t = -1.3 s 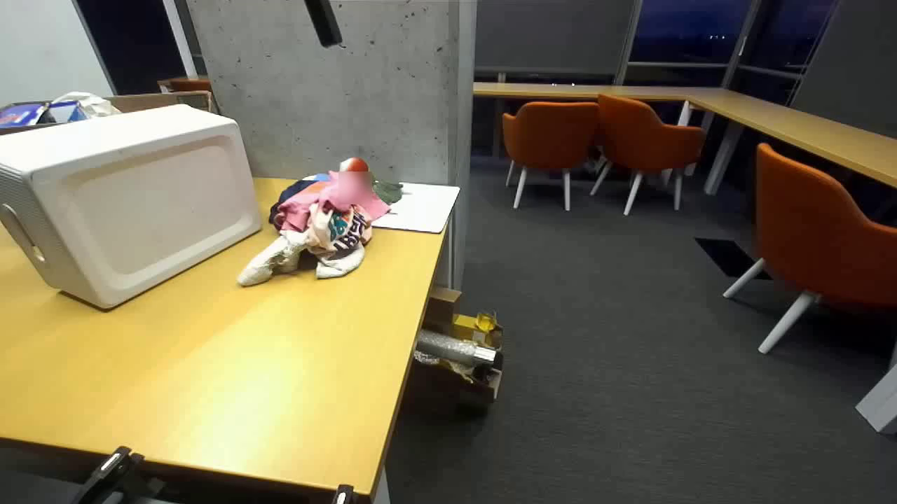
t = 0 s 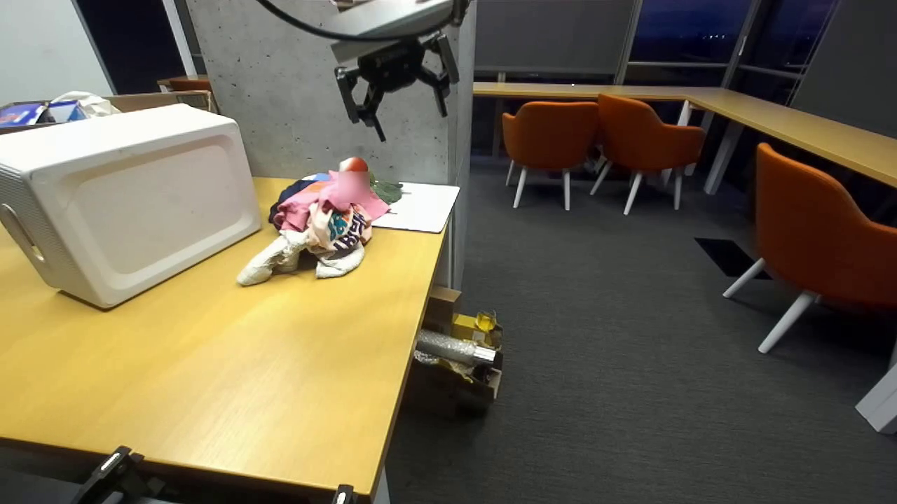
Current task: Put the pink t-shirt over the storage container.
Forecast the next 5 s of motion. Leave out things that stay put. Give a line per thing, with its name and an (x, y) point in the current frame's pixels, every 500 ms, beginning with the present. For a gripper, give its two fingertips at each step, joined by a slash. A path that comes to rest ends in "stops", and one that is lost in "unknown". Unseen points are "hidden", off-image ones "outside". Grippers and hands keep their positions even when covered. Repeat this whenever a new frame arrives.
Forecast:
pink t-shirt: (332, 200) (332, 200) (332, 200) (332, 200) (332, 200) (332, 200) (332, 199) (332, 190) (313, 168) (277, 146) (232, 134)
gripper: (442, 114)/(387, 137) (401, 144)/(360, 164) (353, 152)/(317, 171) (350, 183)/(315, 199) (350, 196)/(318, 211) (340, 202)/(327, 209) (333, 196)/(332, 196) (334, 149)/(334, 149) (301, 84)/(301, 85) (239, 36)/(238, 37) (180, 9)/(179, 10)

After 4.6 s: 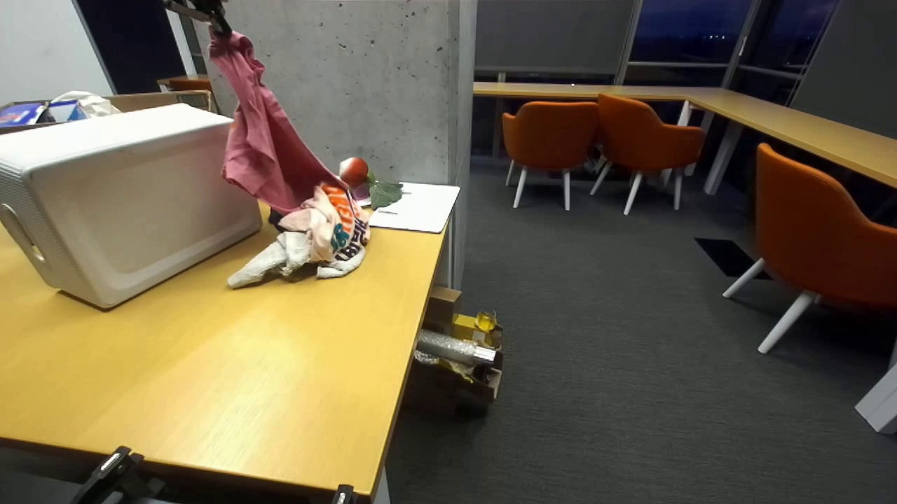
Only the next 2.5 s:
pink t-shirt: (269, 141) (222, 132) (182, 124) (151, 125) (145, 149) (147, 153)
gripper: (227, 31)/(226, 32) (166, 6)/(166, 7) (99, 4)/(98, 5) (37, 13)/(36, 14) (23, 28)/(13, 38) (45, 25)/(17, 50)

